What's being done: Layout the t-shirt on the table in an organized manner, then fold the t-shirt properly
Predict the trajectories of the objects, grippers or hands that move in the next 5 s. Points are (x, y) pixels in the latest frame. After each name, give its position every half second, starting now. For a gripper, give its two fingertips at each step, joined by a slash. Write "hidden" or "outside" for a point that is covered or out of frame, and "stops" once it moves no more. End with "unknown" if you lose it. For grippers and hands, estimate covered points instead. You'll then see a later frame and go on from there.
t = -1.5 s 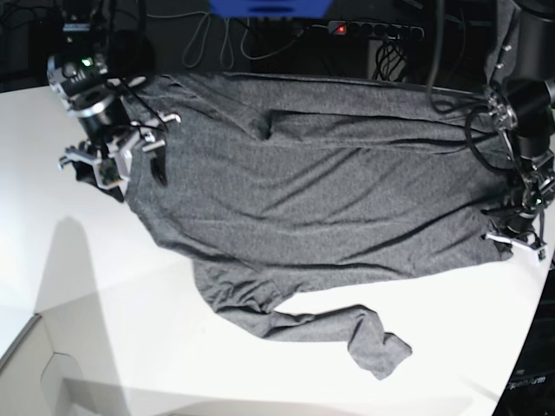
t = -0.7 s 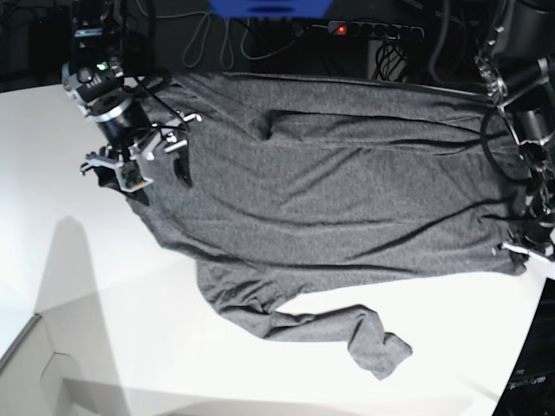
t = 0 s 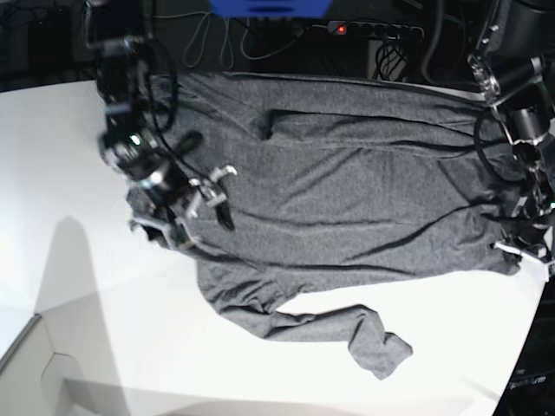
grey long-sleeved t-shirt: (317, 192) (317, 192) (317, 191) (317, 185) (317, 175) (313, 166) (307, 161) stops
robot's left gripper: (507, 263)/(506, 263) (507, 263)/(506, 263) (506, 264)/(506, 264) (507, 266)/(507, 266) (515, 249)/(514, 249) (512, 212)/(512, 212) (523, 193)/(522, 193) (511, 174)/(511, 174) (506, 175)/(494, 180) (508, 175)/(495, 180) (514, 173)/(502, 178)
robot's right gripper: (227, 225)/(194, 241) (224, 251)/(195, 262) (210, 258)/(208, 259) (184, 249)/(181, 250) (179, 223)/(177, 224) (174, 178)/(172, 180) (174, 161)/(171, 162) (175, 145)/(173, 147) (177, 129)/(167, 134) (184, 139)/(161, 149) (210, 191)/(178, 201)

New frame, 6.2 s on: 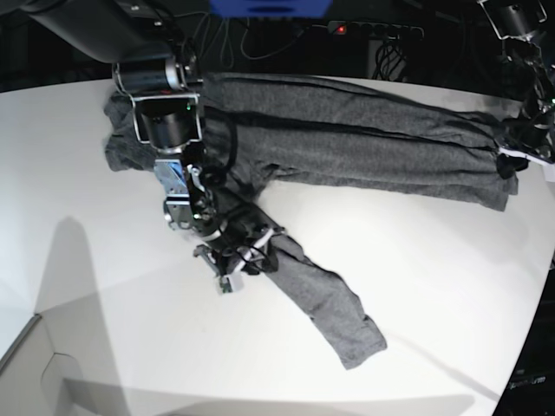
grey long-sleeved t-shirt: (304, 158) (305, 156) (308, 148) (310, 144) stops
robot's left gripper: (511, 167)/(499, 173) (511, 167)/(499, 173) (511, 167)/(499, 173) (511, 168)/(499, 173) (511, 168)/(499, 173) (512, 168)/(500, 174) (523, 177)/(509, 183) (504, 241)/(476, 243) (320, 233)/(289, 219) (323, 233)/(294, 224) (312, 230)/(298, 224)
robot's right gripper: (276, 262)/(257, 266) (280, 285)/(278, 286) (380, 202)/(378, 204) (428, 146)/(427, 148) (435, 137)/(430, 146) (414, 169)/(394, 192) (250, 152)/(226, 166) (227, 139)/(202, 151) (169, 145)/(144, 154) (155, 146)/(129, 152) (155, 146)/(129, 152)

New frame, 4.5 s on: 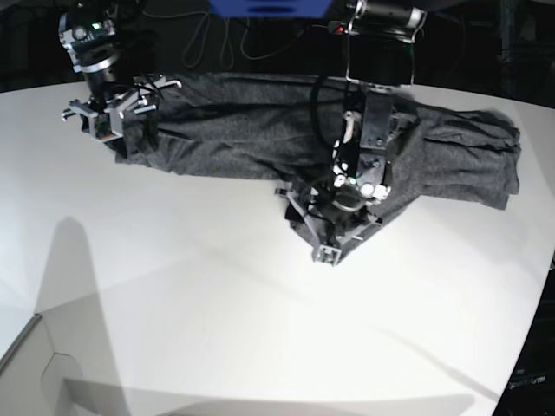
grey long-sleeved t-shirt: (310, 143) (310, 143) (316, 140) (318, 138) (317, 137) (315, 137) (311, 138) (303, 144) (298, 147) stops
robot's left gripper: (323, 233)/(294, 224) (312, 230)/(298, 224) (392, 272)/(391, 272) (501, 229)/(500, 230) (506, 186)/(506, 186) (505, 168)/(504, 169) (503, 165)/(502, 166) (504, 165)/(503, 165) (503, 165)/(502, 165) (510, 163)/(493, 173) (521, 176)/(502, 186)
robot's right gripper: (155, 146)/(129, 152) (155, 146)/(129, 152) (158, 145)/(132, 151) (177, 145)/(151, 152) (188, 144)/(162, 152) (190, 130)/(165, 138) (169, 144)/(146, 148) (138, 153)/(116, 154) (123, 157)/(102, 157) (124, 157)/(102, 157) (128, 158)/(106, 158)

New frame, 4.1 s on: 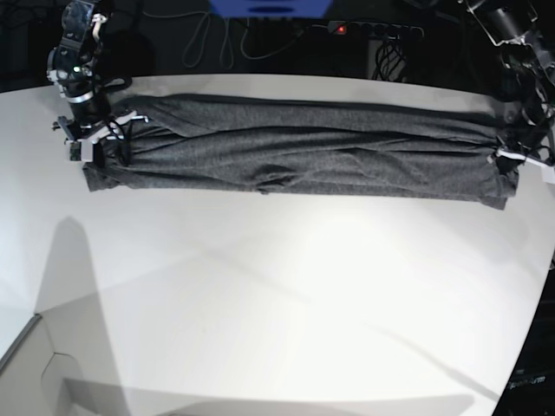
grey long-sleeved t-shirt: (297, 147) (295, 147) (294, 147) (292, 146) (292, 146) (291, 146) (289, 146) (287, 145) (275, 144) (262, 143) (252, 143)
robot's left gripper: (502, 165)/(502, 165) (510, 164)/(493, 174) (523, 176)/(503, 185) (510, 164)/(483, 179) (491, 170)/(463, 182) (480, 168)/(474, 171) (499, 170)/(495, 172) (491, 192)/(487, 192) (394, 180)/(389, 179) (336, 180)/(331, 179) (286, 183)/(280, 182)
robot's right gripper: (123, 157)/(102, 157) (125, 157)/(103, 157) (128, 158)/(106, 158) (130, 159)/(109, 159) (133, 159)/(111, 160) (132, 160)/(111, 161) (133, 159)/(111, 160) (135, 155)/(113, 157) (143, 155)/(121, 156) (150, 152)/(128, 154) (150, 152)/(128, 154)

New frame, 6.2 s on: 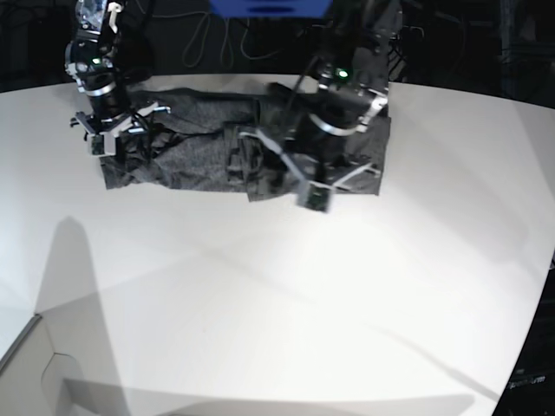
grey long-sleeved t-shirt: (250, 143) (250, 143) (248, 143) (246, 142) (246, 142) (246, 143) (249, 143) (256, 143) (278, 144) (301, 145) (311, 145)
robot's left gripper: (299, 198)/(272, 190) (313, 163)/(313, 163) (252, 132)/(252, 132) (371, 175)/(371, 175) (375, 182)/(375, 182) (376, 183)/(376, 183) (376, 183)/(376, 183) (406, 196)/(406, 196) (454, 169)/(454, 169) (417, 159)/(416, 159) (406, 155)/(406, 155)
robot's right gripper: (150, 150)/(128, 152) (150, 149)/(128, 151) (149, 149)/(127, 151) (139, 157)/(105, 157) (116, 155)/(84, 149) (122, 147)/(90, 141) (127, 144)/(122, 143) (140, 157)/(137, 157) (191, 165)/(187, 167) (280, 185)/(276, 188) (351, 168)/(348, 171)

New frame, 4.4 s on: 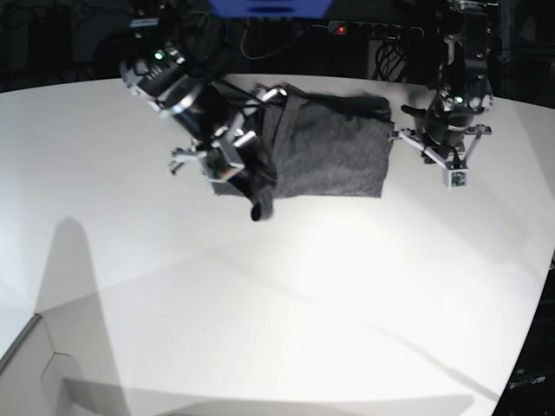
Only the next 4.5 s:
grey long-sleeved t-shirt: (299, 145) (310, 145) (315, 144) stops
robot's left gripper: (422, 159)/(422, 159) (406, 155)/(406, 155) (405, 154)/(404, 154) (405, 149)/(405, 149) (453, 141)/(453, 141) (492, 156)/(492, 156) (506, 154)/(506, 154) (488, 161)/(482, 162) (396, 134)/(376, 135) (369, 128)/(348, 128)
robot's right gripper: (267, 172)/(263, 175) (336, 171)/(333, 174) (376, 171)/(373, 174) (389, 162)/(381, 175) (337, 187)/(324, 199) (347, 136)/(315, 162) (374, 129)/(365, 139) (355, 127)/(347, 137) (299, 131)/(268, 155) (295, 121)/(264, 145)

